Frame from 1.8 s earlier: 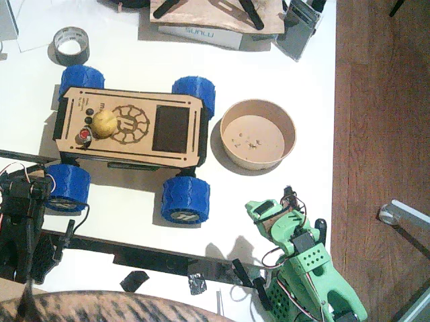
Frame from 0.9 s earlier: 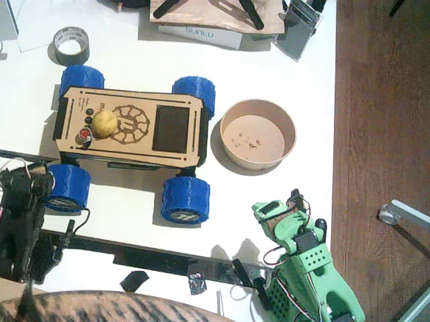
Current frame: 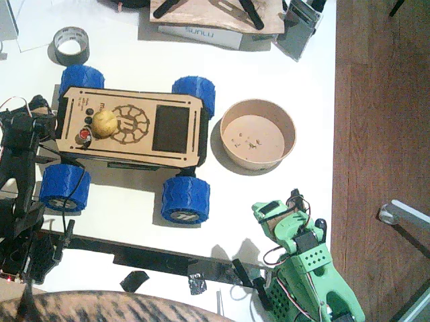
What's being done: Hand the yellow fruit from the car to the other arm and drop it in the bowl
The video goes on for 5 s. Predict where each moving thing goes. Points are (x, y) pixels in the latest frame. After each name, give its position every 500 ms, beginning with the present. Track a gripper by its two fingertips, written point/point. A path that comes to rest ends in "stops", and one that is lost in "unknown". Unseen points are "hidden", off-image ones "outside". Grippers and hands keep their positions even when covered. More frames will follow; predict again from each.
yellow fruit: (104, 123) (104, 123) (104, 123) (104, 123) (104, 123) (105, 123) (105, 123) (105, 123) (105, 123) (101, 123) (95, 124)
left gripper: (40, 97)/(52, 121) (59, 92)/(71, 124) (87, 92)/(92, 127) (90, 94)/(94, 129) (94, 96)/(96, 131) (97, 96)/(99, 132) (101, 97)/(102, 134) (103, 104)/(103, 135) (103, 109)/(103, 135) (98, 109)/(100, 135) (91, 111)/(94, 138)

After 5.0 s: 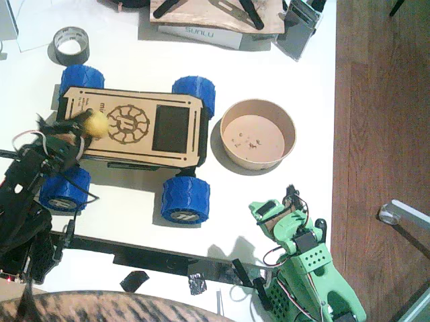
yellow fruit: (95, 124) (148, 170) (156, 195) (161, 210) stops
left gripper: (91, 111)/(94, 138) (142, 158)/(144, 182) (150, 183)/(153, 206) (156, 197)/(158, 220) stops
right gripper: (250, 205)/(253, 213) (239, 189)/(248, 209) (216, 216)/(221, 220) (191, 245)/(199, 231) (173, 256)/(184, 228) (164, 244)/(175, 215) (161, 228)/(178, 204) (159, 224)/(180, 204) (149, 215)/(171, 196) (157, 198)/(166, 190) (153, 196)/(164, 187)

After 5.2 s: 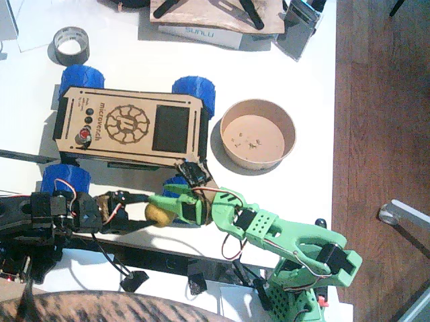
yellow fruit: (160, 212) (161, 210) (160, 210) (160, 211) (162, 210) (165, 206) (191, 150) (215, 120) (238, 110) (235, 118) (232, 126)
left gripper: (155, 199)/(157, 222) (155, 197)/(158, 220) (155, 197)/(157, 220) (151, 192)/(157, 221) (138, 170)/(158, 220) (136, 165)/(157, 218) (130, 165)/(151, 213) (106, 154)/(114, 185) (58, 149)/(62, 162) (54, 155)/(57, 164) (51, 161)/(53, 167)
right gripper: (148, 199)/(164, 187) (143, 209)/(163, 193) (141, 211)/(162, 198) (143, 209)/(161, 199) (147, 209)/(163, 199) (151, 205)/(166, 195) (181, 144)/(192, 149) (214, 107)/(221, 127) (246, 96)/(244, 118) (254, 96)/(251, 118) (262, 95)/(257, 119)

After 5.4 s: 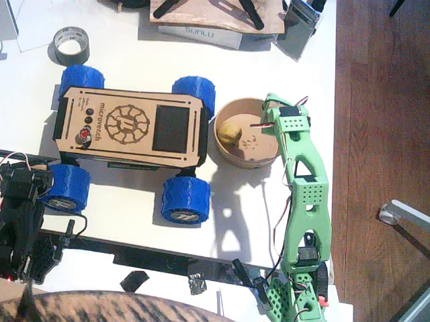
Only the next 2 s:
right gripper: (269, 95)/(262, 119) (248, 115)/(248, 131) (236, 145)/(235, 158) (247, 177)/(247, 185) (249, 195)/(249, 201)

